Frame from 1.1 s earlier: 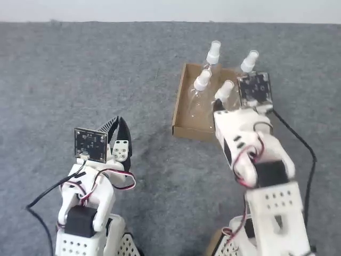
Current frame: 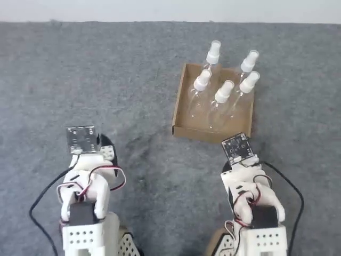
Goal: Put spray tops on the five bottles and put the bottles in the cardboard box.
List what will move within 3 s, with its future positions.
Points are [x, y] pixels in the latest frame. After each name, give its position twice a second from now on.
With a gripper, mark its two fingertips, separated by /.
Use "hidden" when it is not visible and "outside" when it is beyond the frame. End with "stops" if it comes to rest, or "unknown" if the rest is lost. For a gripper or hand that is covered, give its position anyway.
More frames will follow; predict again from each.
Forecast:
left gripper: [99, 135]/[102, 134] [104, 149]/[107, 149] [109, 163]/[112, 164] [110, 166]/[113, 167] stops
right gripper: [229, 161]/[233, 159] [230, 167]/[234, 165] [231, 173]/[235, 172] stops

